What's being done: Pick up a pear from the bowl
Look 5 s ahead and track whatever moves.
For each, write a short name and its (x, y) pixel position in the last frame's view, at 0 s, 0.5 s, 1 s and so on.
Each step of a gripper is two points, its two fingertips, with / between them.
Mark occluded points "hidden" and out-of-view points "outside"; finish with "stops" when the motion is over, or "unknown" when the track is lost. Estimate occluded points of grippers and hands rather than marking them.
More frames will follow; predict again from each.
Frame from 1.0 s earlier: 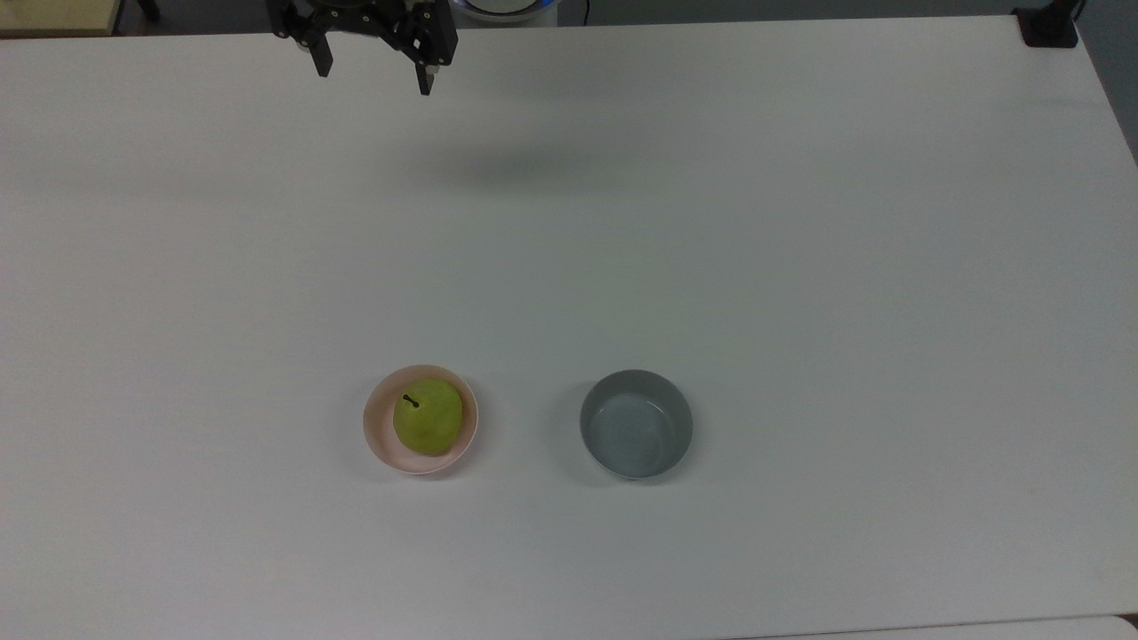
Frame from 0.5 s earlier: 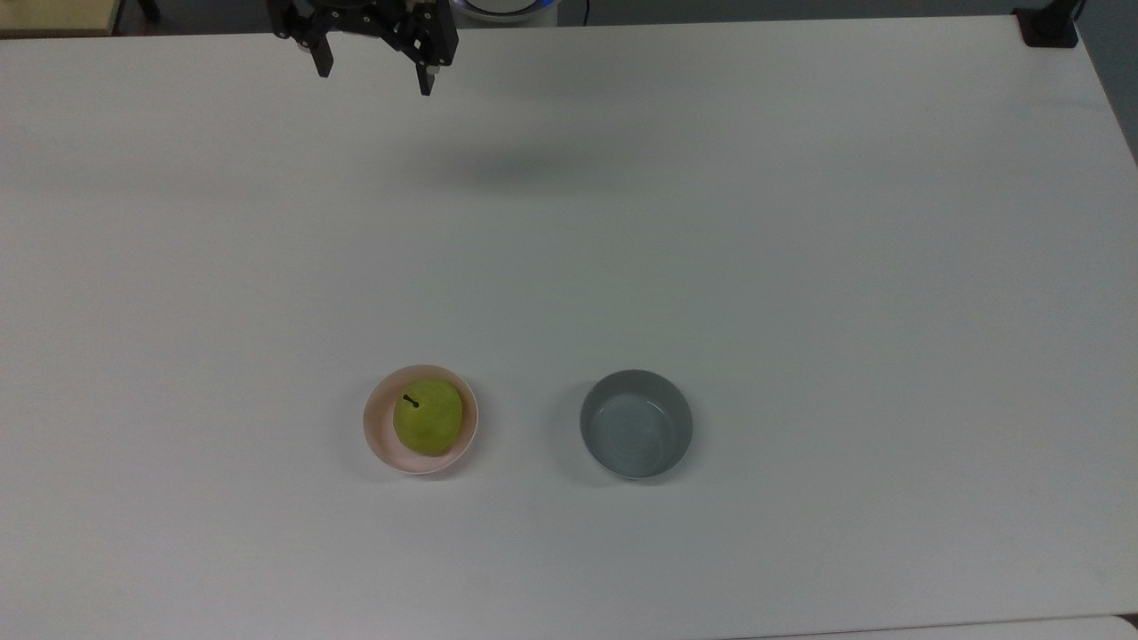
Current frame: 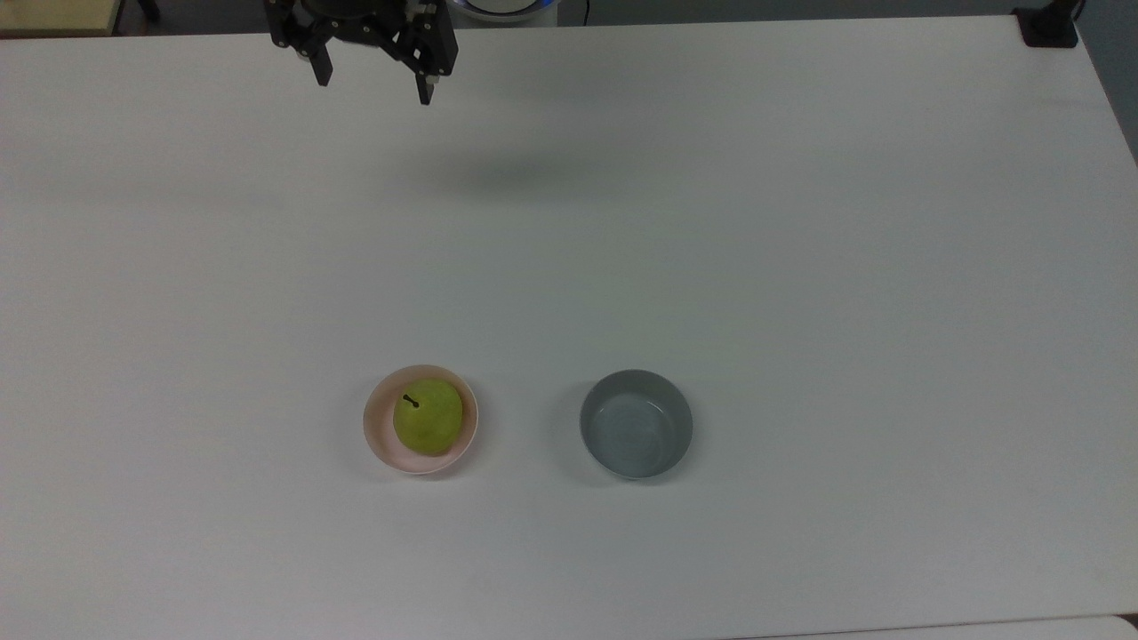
green pear: (429, 416) (429, 416) (429, 416) (429, 416) (429, 416) (427, 416) (423, 416) (423, 418) (423, 416) (409, 397) (409, 334)
gripper: (330, 82)/(422, 98) (319, 197)/(413, 214) (345, 319)/(441, 334) (365, 371)/(455, 383) (376, 394)/(461, 405) (379, 406)/(463, 416) (390, 412)/(453, 419) (395, 414)/(450, 420) (396, 415)/(451, 420) (378, 394)/(438, 401) (376, 327)/(437, 333)

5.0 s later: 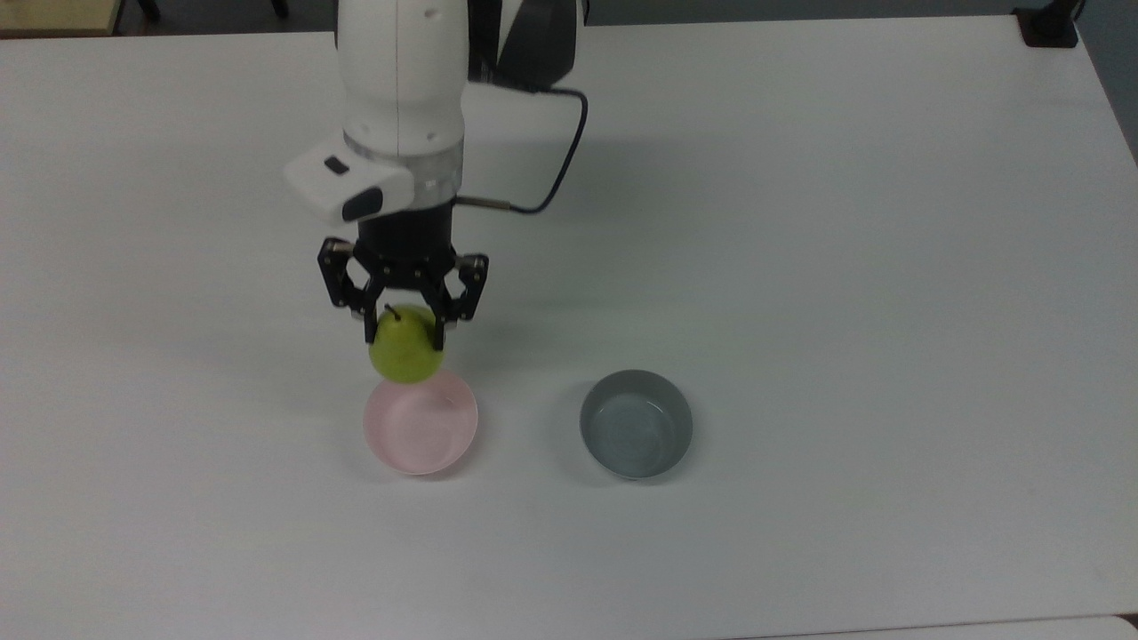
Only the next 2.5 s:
green pear: (405, 343) (450, 229) (486, 240) (500, 255) stops
gripper: (375, 336)/(436, 343) (421, 225)/(478, 227) (465, 246)/(516, 245) (475, 256)/(524, 254) (456, 251)/(534, 248) (422, 169)/(511, 179)

